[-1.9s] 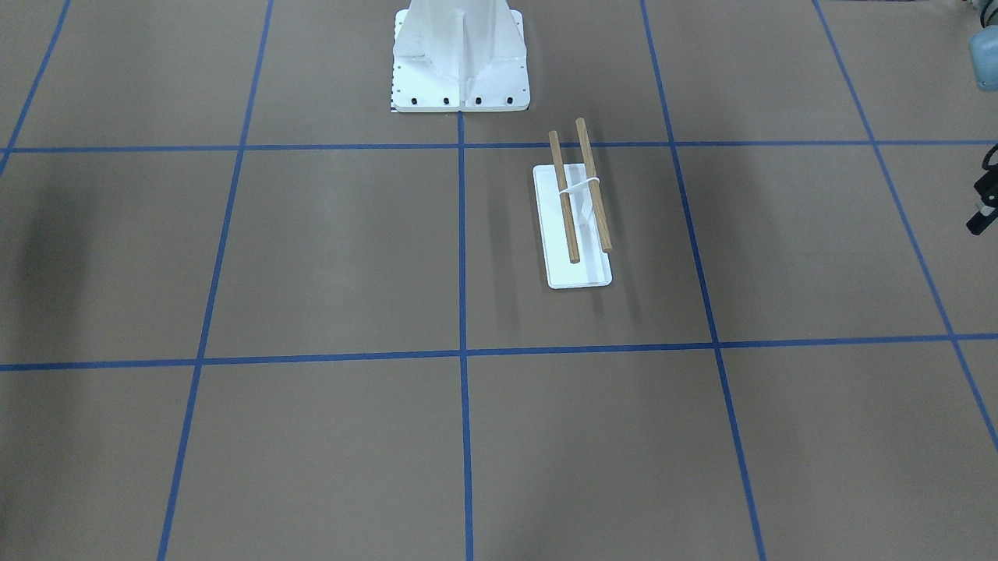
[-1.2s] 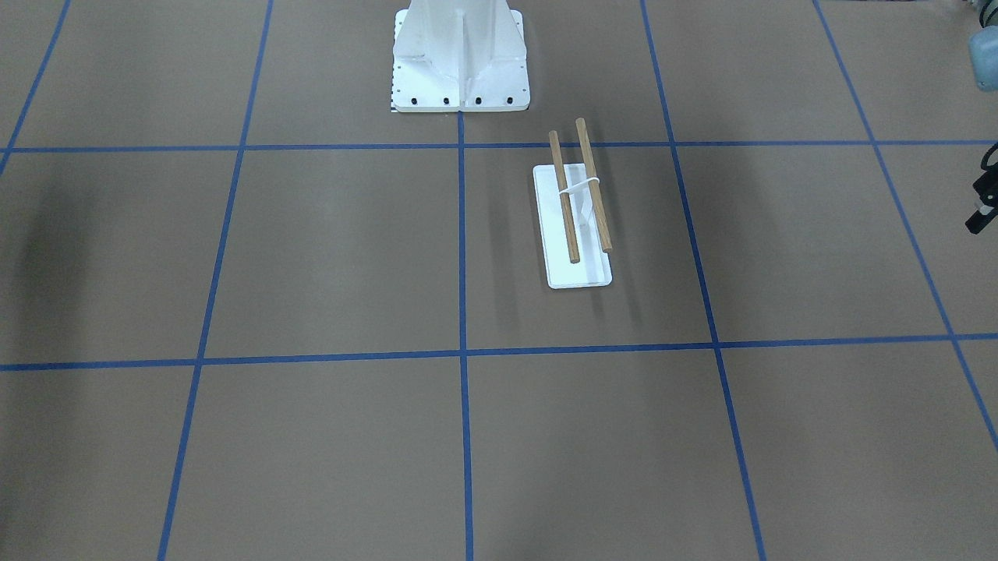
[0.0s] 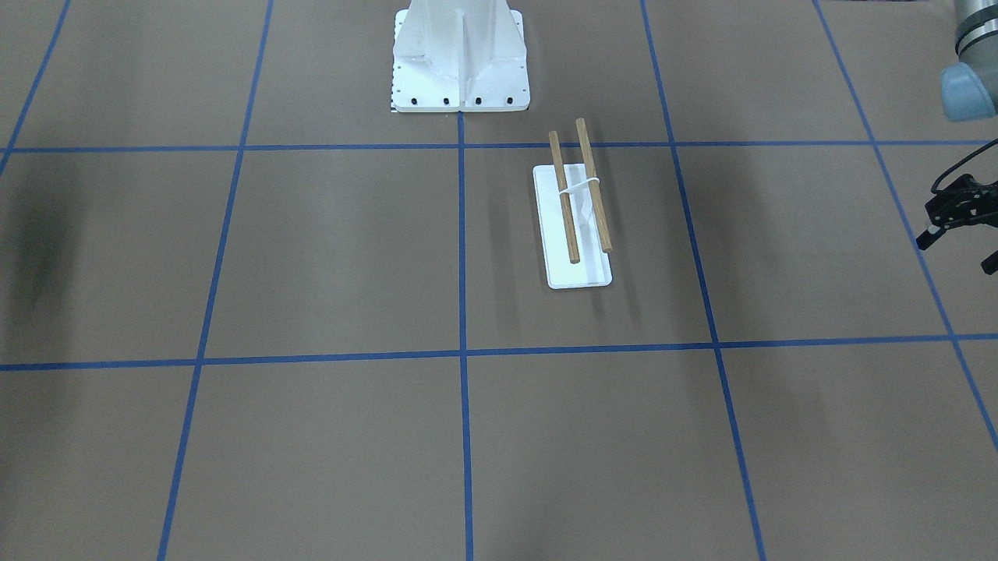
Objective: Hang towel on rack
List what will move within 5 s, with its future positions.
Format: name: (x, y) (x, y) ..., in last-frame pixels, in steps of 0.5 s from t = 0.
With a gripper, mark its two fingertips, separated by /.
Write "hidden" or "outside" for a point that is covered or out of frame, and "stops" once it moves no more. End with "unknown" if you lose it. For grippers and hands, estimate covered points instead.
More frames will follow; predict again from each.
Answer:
blue and grey towel: hidden hidden hidden hidden hidden hidden hidden (172, 335) (269, 314) (368, 292) (468, 270)
robot's left gripper: (980, 271)/(920, 248) (979, 271)/(919, 248) (979, 274)/(919, 251) (978, 274)/(918, 252) (978, 274)/(918, 252) (975, 276)/(916, 255) (932, 285)/(880, 269) (794, 288)/(754, 285) (669, 270)/(643, 292) (593, 248)/(576, 280) (571, 234)/(555, 267)
robot's right gripper: outside outside outside outside outside outside outside (183, 303)/(180, 302) (364, 251)/(361, 251) (437, 243)/(435, 242) (460, 241)/(457, 240)

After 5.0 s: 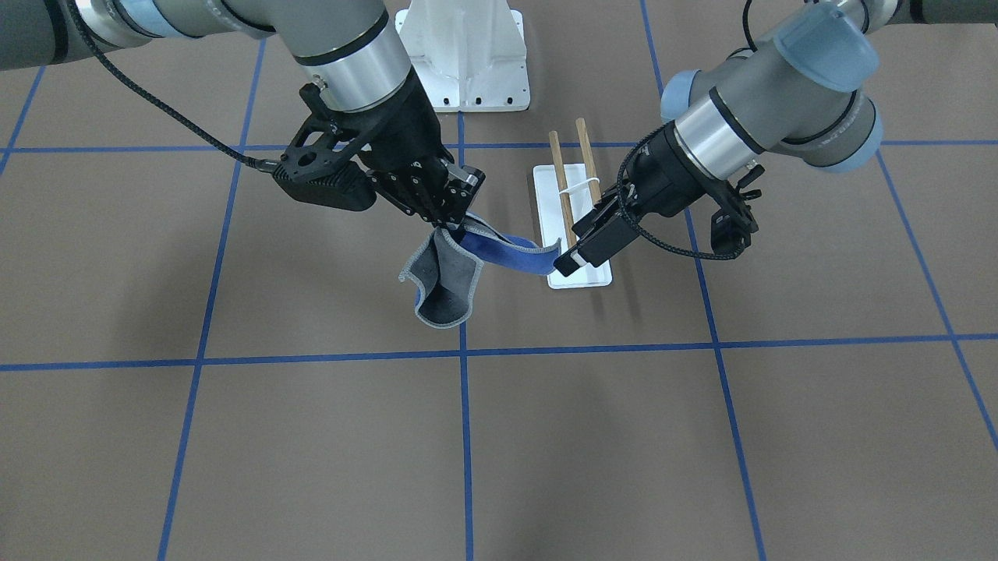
blue and grey towel: (468, 270) (472, 263) (476, 257) (480, 251) (480, 248) (499, 267) (532, 262) (567, 254) (618, 303) (670, 354) (717, 397)
robot's left gripper: (571, 234)/(555, 267) (562, 227)/(546, 260) (550, 222)/(535, 252) (536, 234)/(533, 240) (534, 237)/(534, 238) (538, 240)/(537, 241) (546, 219)/(545, 218) (577, 220)/(576, 220) (591, 246)/(590, 245) (641, 312)/(640, 311) (781, 387)/(780, 386)
robot's right gripper: (460, 241)/(457, 240) (469, 234)/(466, 234) (472, 231)/(469, 231) (476, 223)/(473, 223) (478, 224)/(450, 221) (453, 216)/(393, 212) (439, 213)/(378, 212) (414, 212)/(350, 215) (401, 218)/(336, 223) (387, 228)/(320, 234) (364, 239)/(295, 245)

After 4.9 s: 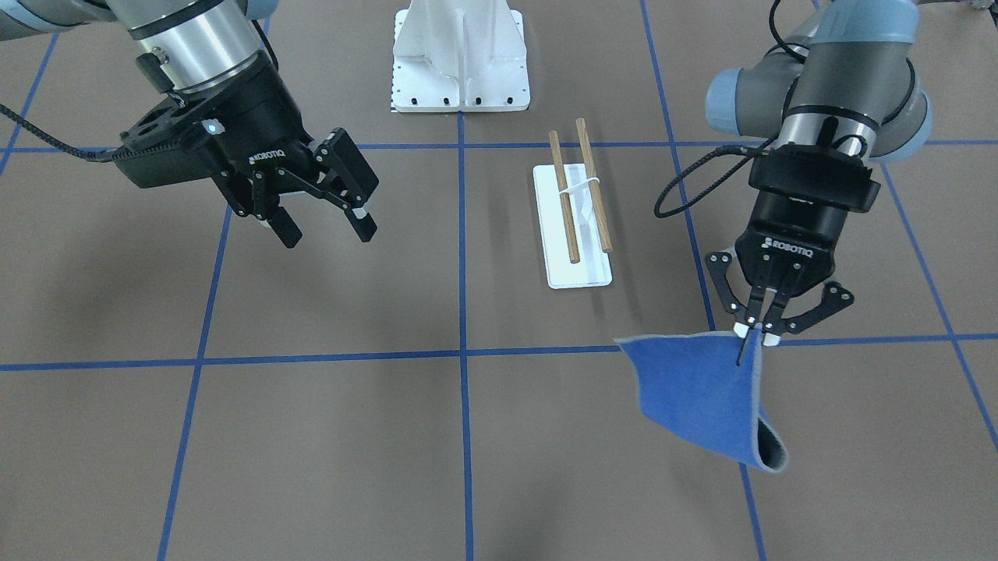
blue and grey towel: (708, 391) (743, 413) (681, 338) (618, 273) (560, 221) (502, 169) (542, 170) (565, 170) (581, 169) stops
robot's left gripper: (743, 369)/(741, 368) (792, 392)/(790, 392) (678, 315)/(676, 315) (647, 234)/(646, 233) (541, 170)/(540, 169) (508, 132)/(507, 131) (562, 135)/(562, 134) (610, 137)/(609, 136) (632, 157)/(632, 156) (643, 173)/(642, 172) (651, 183)/(650, 182)
robot's right gripper: (369, 237)/(300, 243) (355, 240)/(286, 246) (340, 235)/(272, 241) (326, 231)/(259, 238) (310, 230)/(243, 237) (296, 237)/(231, 244) (295, 238)/(230, 245) (289, 241)/(225, 248) (196, 264)/(134, 262) (109, 271)/(44, 266) (95, 273)/(29, 268)

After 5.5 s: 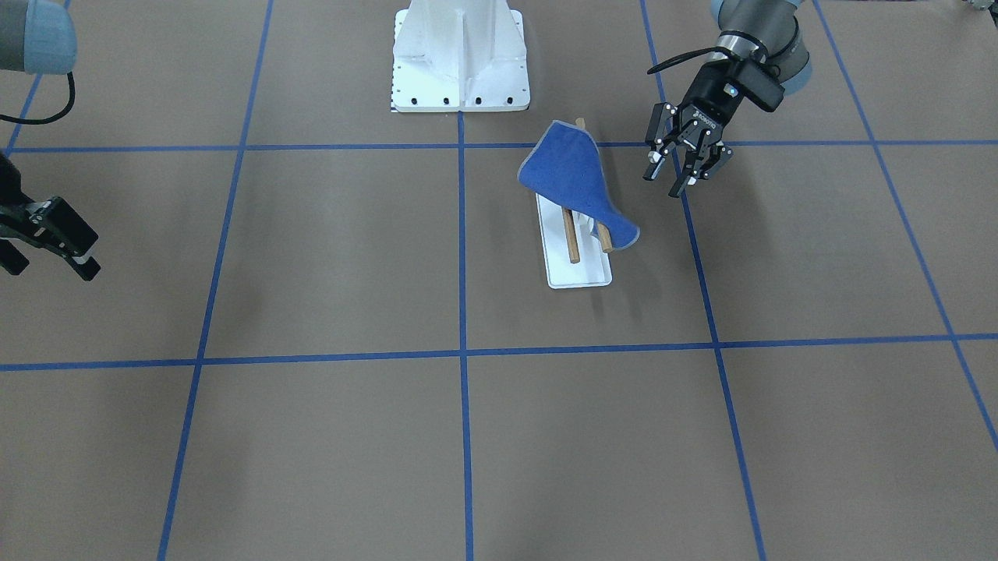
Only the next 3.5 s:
robot's left gripper: (684, 201)/(647, 176) (760, 237)/(711, 213) (956, 334)/(886, 327) outside/(975, 343) outside/(981, 292) outside/(984, 265) outside/(980, 248) outside/(981, 252)
robot's right gripper: (93, 275)/(27, 269) (87, 279)/(20, 274) (67, 287)/outside (8, 305)/outside outside outside stops

